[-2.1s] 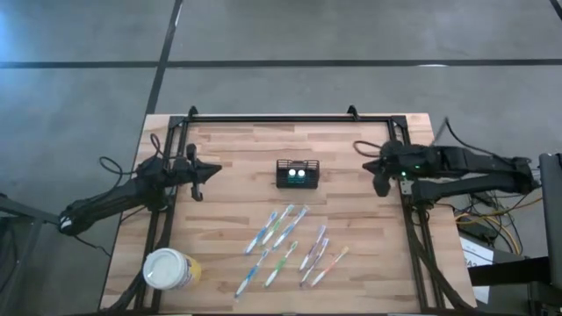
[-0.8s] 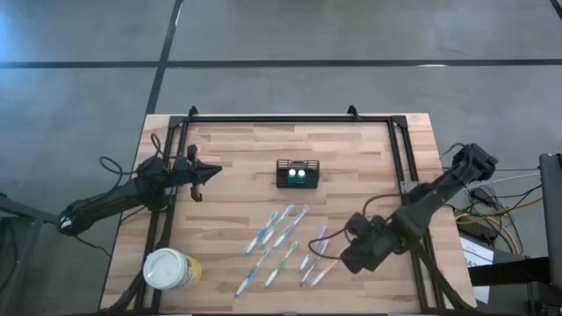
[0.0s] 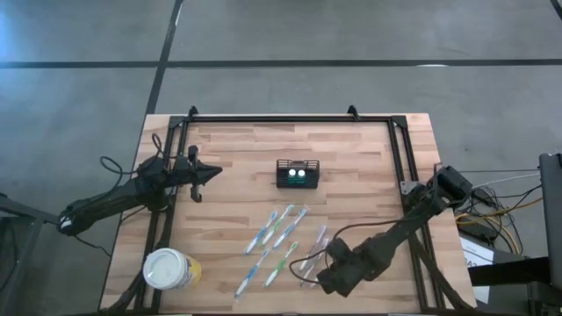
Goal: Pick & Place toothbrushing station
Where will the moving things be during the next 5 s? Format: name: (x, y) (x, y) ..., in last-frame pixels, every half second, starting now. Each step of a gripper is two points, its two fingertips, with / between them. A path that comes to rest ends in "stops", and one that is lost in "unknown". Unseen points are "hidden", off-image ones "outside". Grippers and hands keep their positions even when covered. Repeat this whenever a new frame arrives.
orange toothbrush: (330, 266) (327, 264) (327, 256) (328, 248) (328, 245) (328, 245) (328, 244) (326, 231) (330, 207) (344, 192) (358, 177)
purple toothbrush: (313, 248) (313, 248) (311, 248) (309, 248) (308, 248) (308, 248) (304, 248) stops
purple toothbrush: (314, 262) (314, 262) (313, 261) (311, 261) (311, 261) (311, 261) (309, 266) (307, 272) stops
robot's right gripper: (333, 274)/(333, 273) (332, 268)/(338, 265) (335, 264)/(343, 261) (334, 237)/(340, 232) (326, 238)/(332, 234) (321, 245)/(329, 240) (326, 249)/(331, 245) (327, 238)/(327, 238) (323, 199)/(323, 199) (334, 186)/(334, 186) (352, 179)/(352, 179)

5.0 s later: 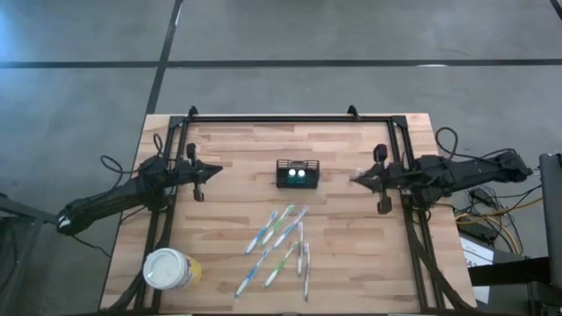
orange toothbrush: (358, 177) (375, 180) (375, 187) (371, 187) (368, 187) (368, 182) (358, 170) (335, 159) (318, 156) (312, 158) (309, 159)
robot's right gripper: (352, 179)/(352, 179) (368, 186)/(367, 186) (365, 190)/(365, 190) (360, 191)/(360, 190) (359, 191)/(359, 191) (363, 180)/(363, 180) (354, 170)/(354, 170) (325, 159)/(325, 159) (312, 155)/(312, 154) (310, 156)/(310, 155) (308, 158)/(308, 158)

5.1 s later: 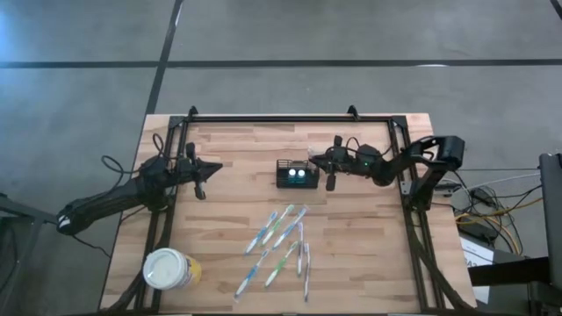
robot's left gripper: (223, 166)/(223, 167) (223, 166)/(223, 167) (223, 166)/(223, 167) (223, 166)/(223, 167) (223, 166)/(223, 167) (223, 166)/(223, 167) (223, 166)/(223, 167) (223, 166)/(223, 167) (222, 163)/(222, 163) (231, 148)/(231, 148) (261, 182)/(261, 182)
robot's right gripper: (308, 159)/(308, 158) (308, 162)/(308, 159) (307, 166)/(308, 162) (307, 168)/(308, 159) (314, 158)/(316, 148) (345, 157)/(346, 153) (358, 163)/(358, 163) (359, 170)/(359, 169) (357, 172)/(357, 172) stops

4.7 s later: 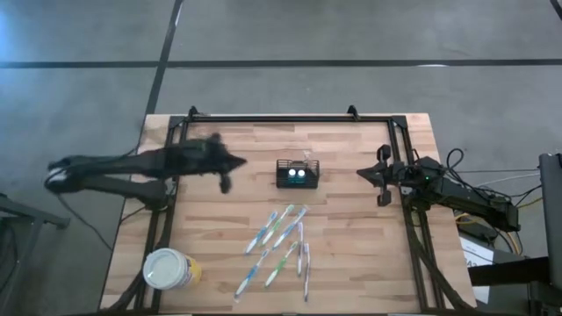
blue toothbrush: (261, 233) (261, 233) (261, 233) (261, 233) (256, 232) (251, 221) (240, 209) (228, 197) (215, 184) (221, 185) (229, 175)
robot's left gripper: (248, 161)/(248, 161) (266, 194)/(266, 196) (265, 214)/(269, 224) (269, 216)/(274, 226) (263, 209)/(268, 218) (266, 214)/(266, 214) (270, 199)/(270, 199) (233, 186)/(233, 186) (221, 184)/(221, 184) (225, 184)/(225, 184) (223, 176)/(223, 177)

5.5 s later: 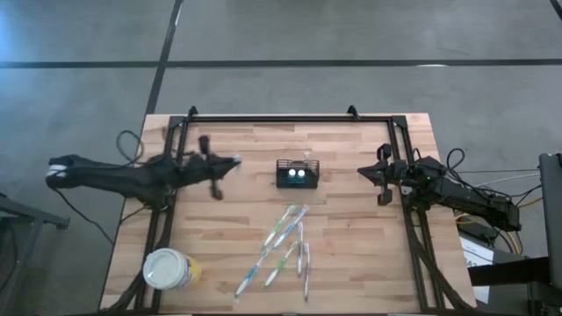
blue toothbrush: (237, 162) (278, 154) (293, 153) (291, 156) (290, 158) stops
robot's left gripper: (243, 160)/(243, 160) (287, 142)/(287, 143) (298, 143)/(298, 143) (290, 147)/(290, 147) (293, 152)/(294, 153) (293, 154)/(293, 154) (293, 152)/(293, 161) (284, 140)/(287, 154) (253, 148)/(254, 160) (234, 169)/(234, 169) (229, 168)/(229, 168)

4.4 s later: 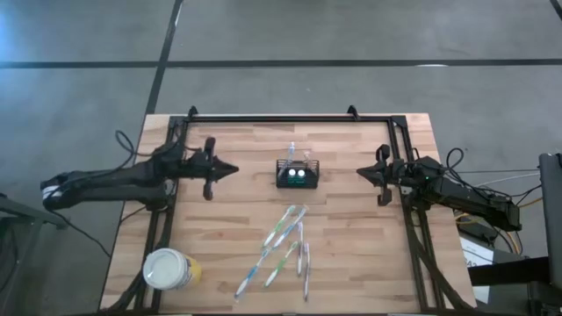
blue toothbrush: (252, 273) (252, 273) (252, 273) (252, 273) (252, 273) (252, 273) (252, 273) (252, 273) (251, 272) (247, 266) (242, 257)
robot's left gripper: (236, 166)/(236, 166) (229, 167)/(229, 167) (229, 175)/(229, 175) (229, 176)/(229, 177) (242, 187)/(242, 187) (260, 226)/(260, 226) (258, 256)/(259, 257) (262, 261)/(267, 270) (262, 259)/(267, 268) (252, 257)/(256, 266) (251, 262)/(251, 263)

